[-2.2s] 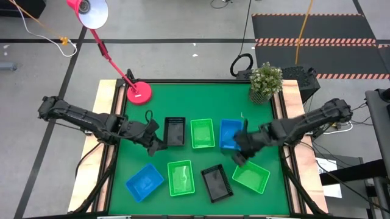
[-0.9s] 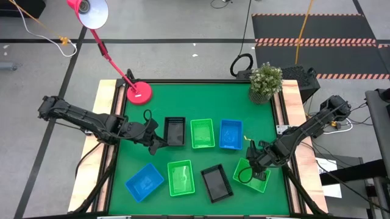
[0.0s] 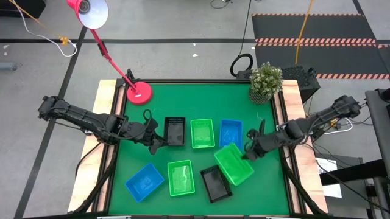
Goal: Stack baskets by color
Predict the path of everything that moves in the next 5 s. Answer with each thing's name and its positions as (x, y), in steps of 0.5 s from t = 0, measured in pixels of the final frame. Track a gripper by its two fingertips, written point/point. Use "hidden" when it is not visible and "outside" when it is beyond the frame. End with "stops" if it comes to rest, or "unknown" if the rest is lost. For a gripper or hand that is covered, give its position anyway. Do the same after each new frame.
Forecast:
green plastic basket: (234, 164) (211, 138) (198, 122) (202, 129) stops
robot's left gripper: (167, 141)/(168, 144) (167, 141)/(168, 144) (175, 146)/(176, 150) (185, 144)/(187, 148) (185, 142)/(187, 146) (185, 142)/(186, 146) (183, 142)/(184, 146) (182, 142)/(184, 146) stops
robot's right gripper: (242, 158)/(242, 158) (221, 135)/(221, 135) (208, 122)/(208, 122) (216, 131)/(216, 131) (211, 132)/(211, 132) (210, 130)/(210, 130) (211, 131)/(211, 131) (212, 129)/(212, 129) (212, 128)/(213, 129) (210, 130)/(214, 131) (212, 129)/(216, 129)

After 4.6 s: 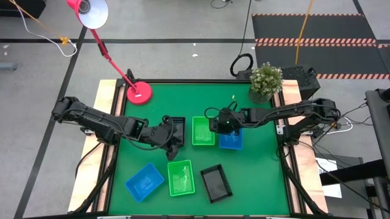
robot's left gripper: (182, 141)/(184, 145) (178, 143)/(181, 146) (169, 160)/(172, 161) (185, 163)/(189, 164) (199, 172)/(208, 171) (208, 179)/(215, 178) (200, 179)/(206, 178) (197, 175)/(203, 174) (201, 177)/(207, 175) (198, 176)/(204, 175) (202, 171)/(204, 171)
robot's right gripper: (210, 130)/(215, 132) (216, 129)/(219, 128) (227, 119)/(229, 116) (232, 119)/(233, 115) (232, 119)/(233, 116) (232, 118)/(233, 116) (234, 121)/(234, 119) (236, 121)/(236, 119) (236, 121)/(236, 118) (235, 118)/(235, 115) (234, 117)/(235, 114)

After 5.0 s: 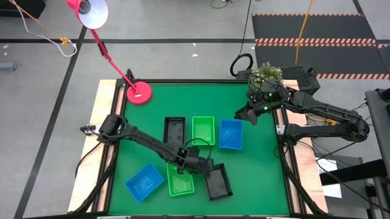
black plastic basket: (218, 182) (220, 172) (212, 154) (187, 130) (171, 123) (172, 125) (173, 127) stops
robot's left gripper: (202, 171)/(204, 171) (210, 162)/(211, 162) (201, 139)/(201, 139) (177, 116)/(177, 116) (163, 108)/(164, 108) (163, 108)/(163, 108) (166, 117)/(167, 117) (165, 115)/(166, 115) (164, 114)/(166, 114) (164, 119)/(168, 119) (150, 148)/(153, 150)
robot's right gripper: (234, 117)/(235, 114) (234, 117)/(235, 113) (235, 110)/(236, 106) (235, 106)/(237, 103) (235, 104)/(237, 102) (235, 104)/(237, 102) (235, 104)/(237, 102) (235, 104)/(237, 102) (235, 103)/(238, 101) (234, 107)/(236, 106) (230, 117)/(232, 116)

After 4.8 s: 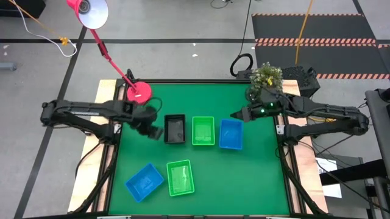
blue plastic basket: (144, 182) (144, 182) (145, 180) (149, 168) (153, 155) (161, 141) (171, 125) (181, 108) (185, 105) (187, 104) (190, 113)
robot's left gripper: (155, 135)/(159, 137) (141, 156)/(147, 161) (144, 161)/(149, 167) (146, 165)/(146, 166) (151, 153)/(151, 154) (147, 110)/(147, 110) (165, 94)/(165, 95) (172, 94)/(172, 94) (175, 97)/(175, 97) (175, 103)/(178, 106) (170, 100)/(178, 109)
robot's right gripper: (231, 115)/(233, 114) (229, 120)/(231, 119) (222, 131)/(225, 129) (221, 131)/(224, 130) (214, 118)/(216, 116) (196, 121)/(199, 114) (192, 107)/(196, 101) (195, 98)/(200, 94) (199, 96)/(199, 96) (199, 95)/(199, 95) (201, 103)/(201, 103)

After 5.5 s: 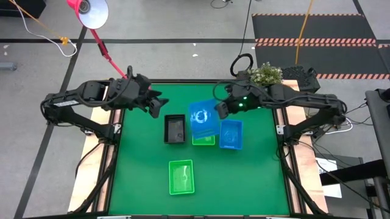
blue plastic basket: (204, 119) (222, 117) (232, 125) (231, 129) (229, 132) (230, 133) (231, 133) (233, 133) (233, 133) (232, 132) (230, 131)
robot's left gripper: (162, 93)/(169, 99) (161, 99)/(165, 106) (167, 112)/(168, 117) (168, 114)/(169, 118) (168, 114)/(169, 118) (168, 113)/(169, 118) (168, 109)/(169, 114) stops
robot's right gripper: (215, 108)/(215, 108) (235, 107)/(235, 107) (242, 114)/(242, 114) (245, 119)/(245, 119) (237, 125)/(237, 125) (240, 126)/(240, 126) (241, 127)/(241, 127) (241, 126)/(241, 126) (244, 126)/(244, 126) (239, 125)/(239, 125) (239, 124)/(240, 124)

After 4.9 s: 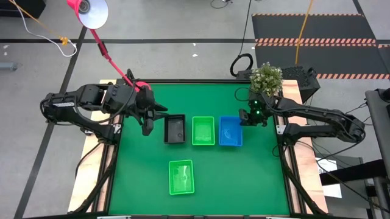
green plastic basket: (182, 177) (182, 177) (182, 177) (182, 177) (182, 177) (182, 177) (183, 165) (177, 138) (184, 125) (191, 112) (197, 111)
robot's left gripper: (168, 109)/(169, 114) (169, 128)/(170, 131) (168, 179)/(171, 180) (164, 180)/(174, 180) (166, 176)/(174, 176) (172, 175)/(172, 175) (173, 163)/(174, 163) (167, 137)/(167, 137) (169, 118)/(169, 118) (178, 108)/(179, 108) (190, 111)/(190, 111)
robot's right gripper: (239, 124)/(240, 124) (238, 122)/(242, 123) (241, 118)/(245, 120) (249, 109)/(250, 110) stops

